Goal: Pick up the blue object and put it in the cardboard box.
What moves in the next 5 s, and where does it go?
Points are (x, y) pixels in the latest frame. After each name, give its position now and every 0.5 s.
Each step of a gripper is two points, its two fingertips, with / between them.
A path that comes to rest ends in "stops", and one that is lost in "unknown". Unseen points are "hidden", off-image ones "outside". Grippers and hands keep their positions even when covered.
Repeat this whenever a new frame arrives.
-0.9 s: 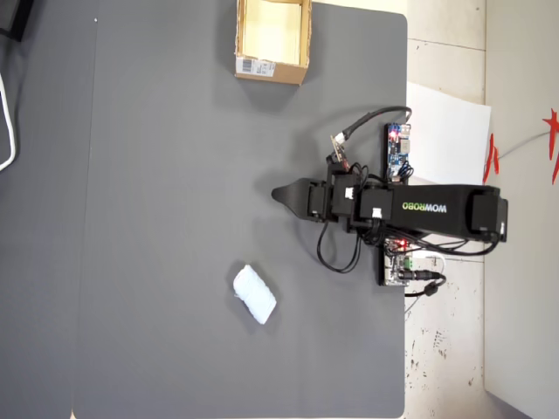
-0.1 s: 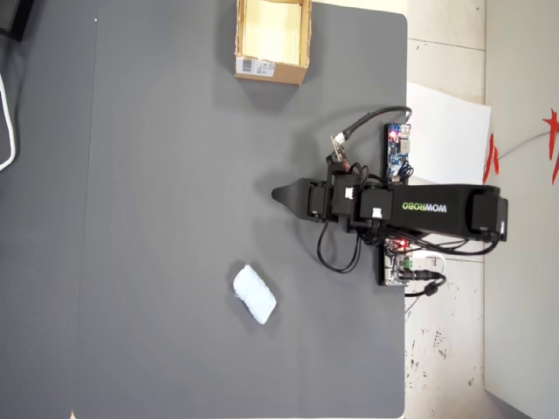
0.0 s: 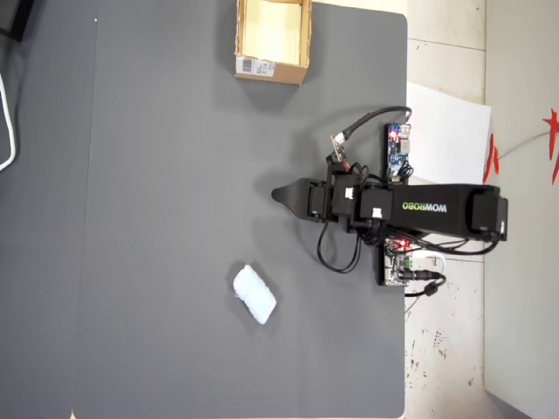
light blue cloth roll: (255, 294) (255, 294) (255, 294) (255, 294) (255, 294) (255, 294) (256, 293) (256, 293) (257, 274) (258, 229) (261, 184)
black robot gripper: (273, 194)/(276, 195) (272, 213)/(275, 213) (274, 237)/(276, 233) (280, 266)/(289, 248) (280, 275)/(294, 252) (272, 284)/(287, 263) (263, 293)/(278, 277) (253, 303)/(268, 291) (250, 291)/(263, 280) (249, 244)/(261, 239) (251, 194)/(262, 195)

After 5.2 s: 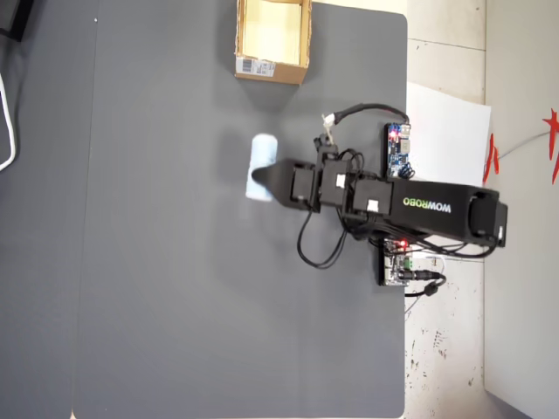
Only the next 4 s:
light blue cloth roll: (262, 167) (271, 82) (269, 62) (266, 43) stops
black robot gripper: (252, 175)/(263, 177) (262, 74)/(268, 91) (266, 43)/(270, 70) (271, 12)/(273, 49) (254, 36)/(259, 69) (258, 130)/(264, 145) (263, 206)/(270, 206) (271, 208)/(275, 208) (271, 208)/(275, 208)

